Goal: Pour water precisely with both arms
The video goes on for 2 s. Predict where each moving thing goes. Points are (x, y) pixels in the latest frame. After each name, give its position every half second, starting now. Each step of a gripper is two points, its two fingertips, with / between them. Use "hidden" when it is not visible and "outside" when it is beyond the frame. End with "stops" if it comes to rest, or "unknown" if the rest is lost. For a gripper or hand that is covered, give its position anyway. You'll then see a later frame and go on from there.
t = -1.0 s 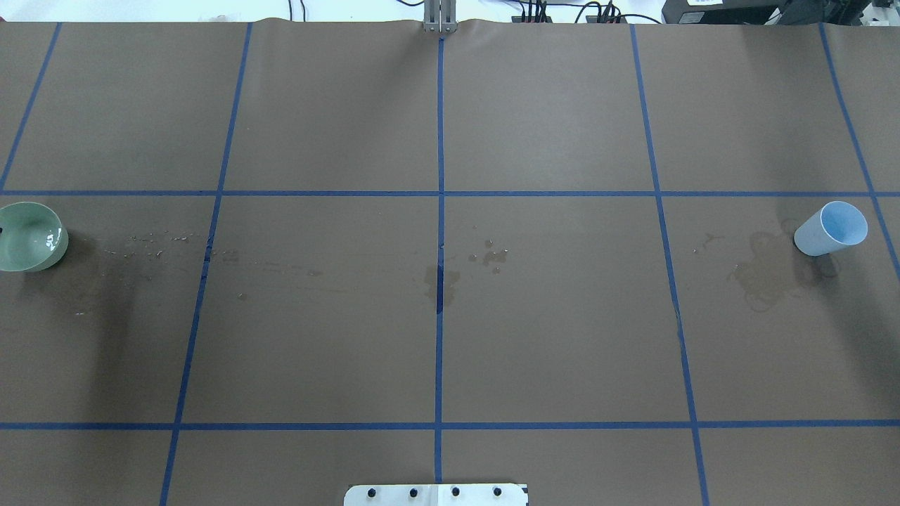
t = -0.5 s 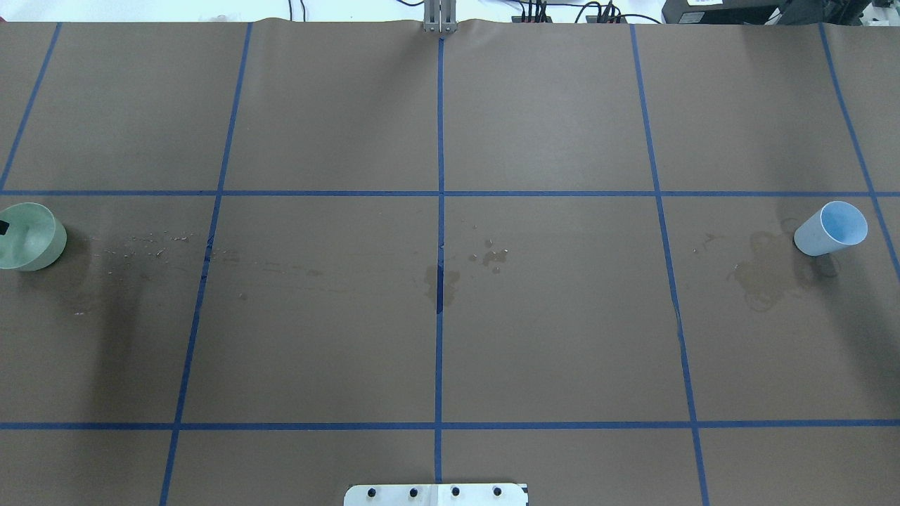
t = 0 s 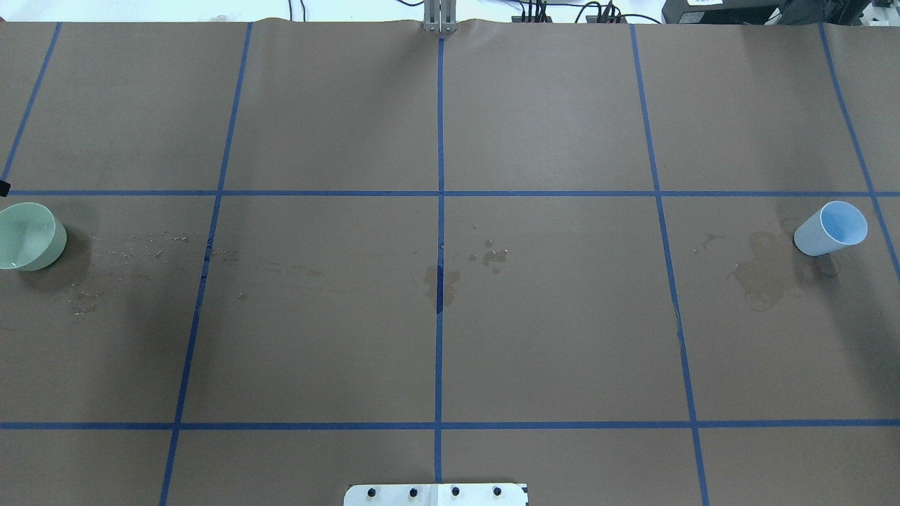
robot's left gripper: outside/(2, 192) outside outside outside outside

